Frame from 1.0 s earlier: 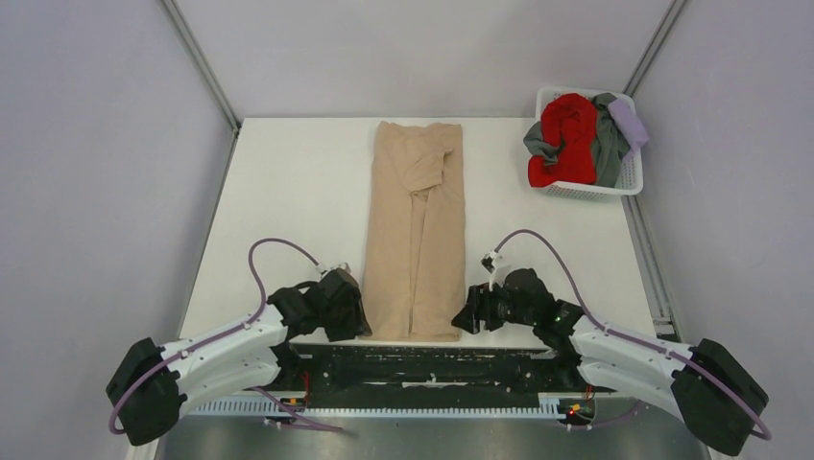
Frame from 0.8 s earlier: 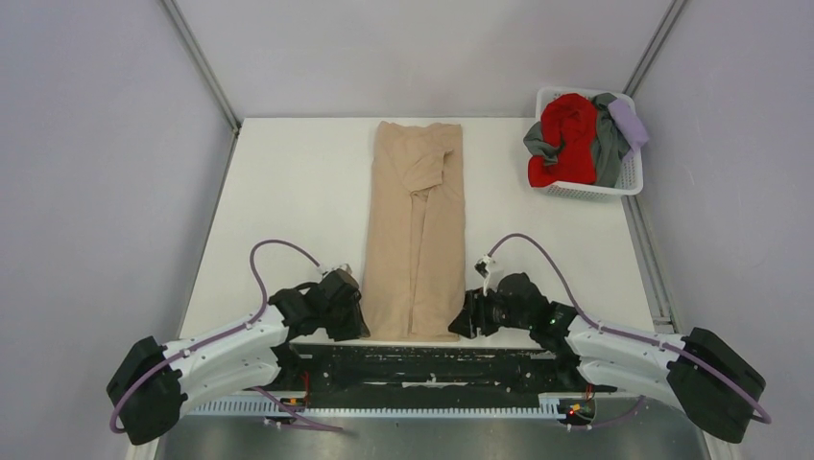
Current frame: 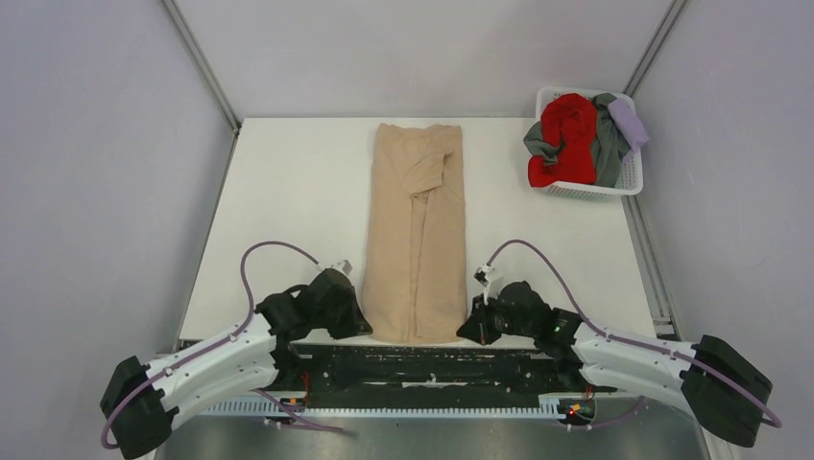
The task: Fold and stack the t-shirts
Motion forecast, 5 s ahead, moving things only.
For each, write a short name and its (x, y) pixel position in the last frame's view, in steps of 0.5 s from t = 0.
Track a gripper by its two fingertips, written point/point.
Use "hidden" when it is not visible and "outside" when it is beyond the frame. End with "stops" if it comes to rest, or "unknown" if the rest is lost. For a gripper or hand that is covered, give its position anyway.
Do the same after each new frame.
tan t-shirt: (416, 235) (417, 212) (417, 198) (418, 194) (418, 193) (418, 193) (418, 193) (415, 195) (400, 210) (387, 224) (385, 225)
robot's left gripper: (370, 330)/(370, 330) (382, 270)/(382, 270) (386, 217)/(386, 217) (388, 195)/(388, 195) (367, 200)/(395, 187) (351, 245)/(380, 232) (364, 251)/(381, 242) (373, 248)/(373, 248) (353, 243)/(353, 243) (331, 236)/(331, 236) (330, 205)/(330, 205)
robot's right gripper: (457, 332)/(458, 332) (445, 276)/(445, 276) (448, 225)/(449, 224) (453, 204)/(453, 204) (444, 197)/(470, 194) (457, 249)/(483, 244) (457, 261)/(469, 259) (460, 259)/(460, 259) (455, 251)/(455, 251) (442, 242)/(442, 242) (433, 206)/(433, 206)

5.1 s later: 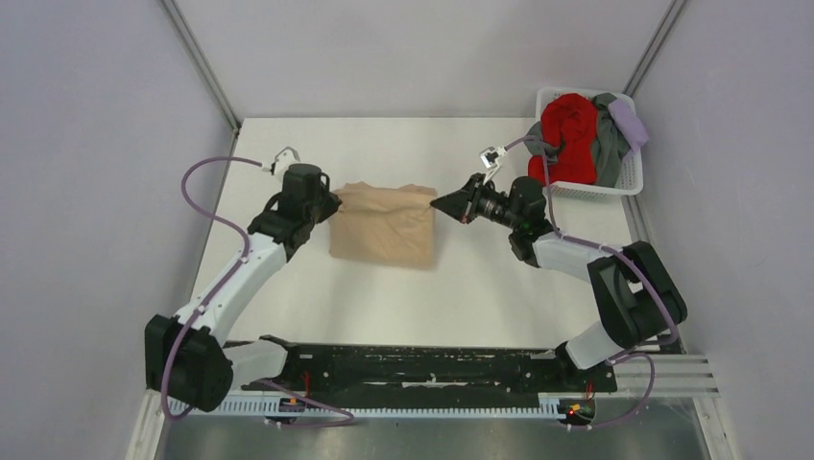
tan t-shirt: (384, 225) (385, 222) (385, 221) (385, 221) (385, 221) (385, 221) (384, 217) (364, 195) (321, 168) (291, 163) (289, 163)
robot's left gripper: (334, 197)/(334, 197) (345, 184)/(345, 183) (343, 180)/(368, 162) (360, 171)/(383, 154) (358, 188)/(380, 170) (329, 186)/(356, 168) (334, 226)/(351, 217) (328, 186)/(328, 186) (275, 158)/(275, 158) (240, 155)/(268, 144) (281, 166)/(313, 149)
robot's right gripper: (433, 202)/(433, 201) (432, 187)/(433, 187) (425, 172)/(444, 172) (408, 186)/(427, 180) (406, 196)/(424, 193) (441, 195)/(468, 183) (469, 230)/(500, 219) (478, 232)/(511, 220) (487, 231)/(521, 219) (492, 229)/(528, 219) (498, 235)/(533, 232)

